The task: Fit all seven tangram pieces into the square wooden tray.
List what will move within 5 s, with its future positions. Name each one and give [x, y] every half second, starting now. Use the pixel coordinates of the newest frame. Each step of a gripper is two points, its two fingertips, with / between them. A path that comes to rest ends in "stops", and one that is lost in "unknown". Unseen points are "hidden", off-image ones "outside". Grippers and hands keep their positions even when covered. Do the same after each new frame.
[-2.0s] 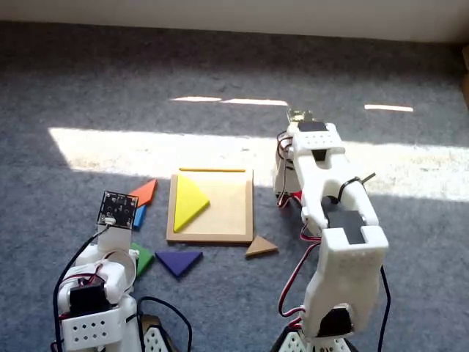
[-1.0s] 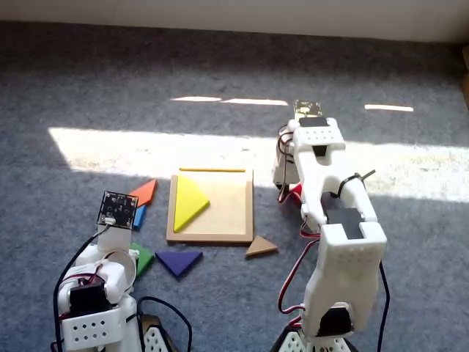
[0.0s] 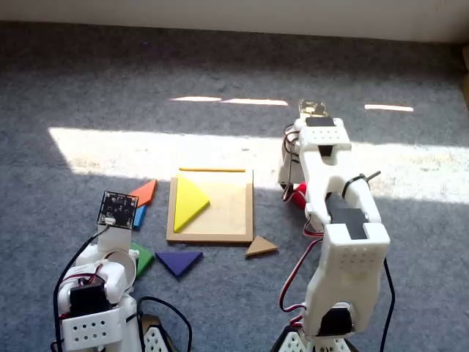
large red triangle: [309, 196] [307, 198] [307, 198] [308, 199] [308, 199] [308, 199] [308, 200] [308, 201] [307, 202] stops
right gripper: [290, 193]/[330, 194] [286, 197]/[330, 196] [287, 197]/[329, 196] [288, 197]/[329, 196] [288, 197]/[328, 195] [289, 195]/[326, 193] [289, 198]/[326, 195] [289, 201]/[327, 198] [288, 204]/[325, 200] [286, 206]/[323, 201] [287, 207]/[322, 203]

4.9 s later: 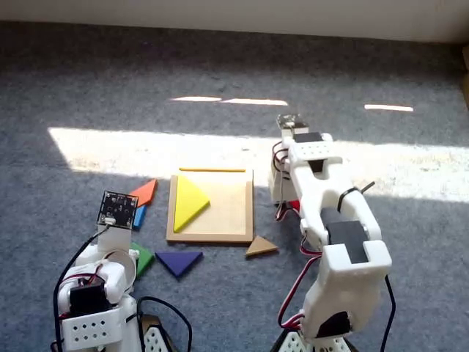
large red triangle: [304, 205] [310, 205] [309, 191] [308, 194] [307, 197] [305, 208] [298, 237] [298, 237] [298, 237] [299, 237] [300, 232]
right gripper: [285, 208]/[321, 202] [294, 205]/[326, 203] [292, 186]/[324, 186] [291, 189]/[324, 189] [289, 192]/[324, 192] [289, 197]/[325, 194] [290, 204]/[324, 196] [282, 218]/[320, 205] [275, 244]/[317, 227] [275, 250]/[312, 233] [278, 244]/[310, 227]

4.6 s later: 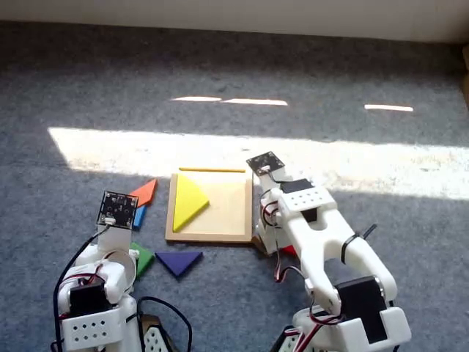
large red triangle: [300, 237] [300, 231] [300, 225] [301, 221] [305, 223] [303, 213] [282, 190] [260, 183] [239, 176] [221, 172] [221, 183]
right gripper: [276, 250]/[311, 233] [278, 242]/[310, 226] [281, 235]/[309, 219] [284, 230]/[311, 215] [290, 231]/[318, 217] [290, 223]/[317, 209] [278, 205]/[302, 190] [262, 199]/[279, 180] [246, 192]/[256, 170] [233, 189]/[237, 164] [233, 197]/[238, 169]

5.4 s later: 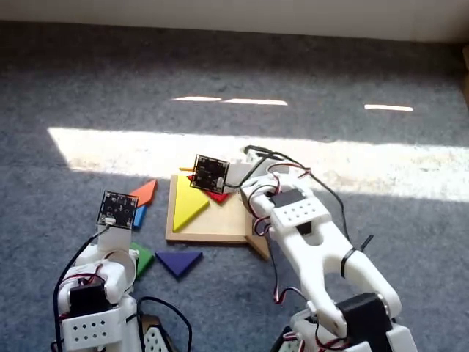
right gripper: [237, 197]/[246, 156] [233, 203]/[253, 177] [241, 213]/[266, 192] [256, 225]/[283, 204] [264, 237]/[288, 218] [266, 247]/[285, 232] [268, 258]/[283, 246] [253, 222]/[267, 213] [237, 205]/[251, 198] stops

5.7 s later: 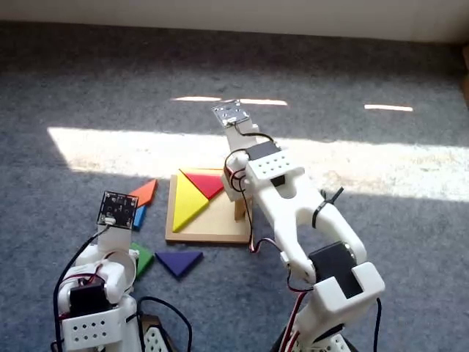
small brown triangle: [241, 207] [236, 207] [236, 208] [235, 206] [234, 204] [232, 201] [232, 199] hidden [238, 189] stops
right gripper: [237, 202]/[251, 197] [235, 206]/[251, 200] [233, 210]/[249, 203] [233, 206]/[249, 200] [236, 206]/[250, 200] [238, 207]/[251, 200] [239, 196]/[249, 190] [233, 207]/[242, 202] [251, 201]/[259, 197] [284, 212]/[292, 209] [317, 223]/[325, 221]

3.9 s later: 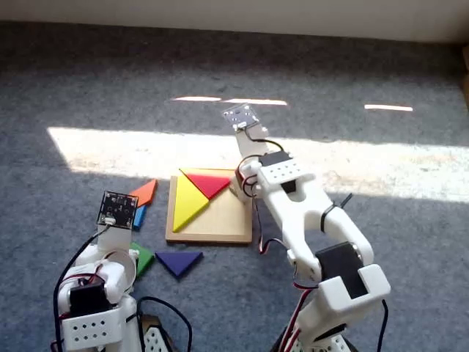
left gripper: [112, 248]/[121, 249] [112, 248]/[121, 249] [112, 248]/[121, 249] [112, 248]/[121, 249] [113, 248]/[122, 250] [106, 241]/[116, 243] [102, 237]/[126, 248] [105, 238]/[156, 266] [116, 251]/[152, 269] [120, 250]/[145, 266] [118, 232]/[143, 248]
right gripper: [244, 199]/[252, 195] [277, 210]/[285, 207] [310, 221]/[319, 219] [332, 235]/[341, 234] [338, 245]/[347, 245] stops

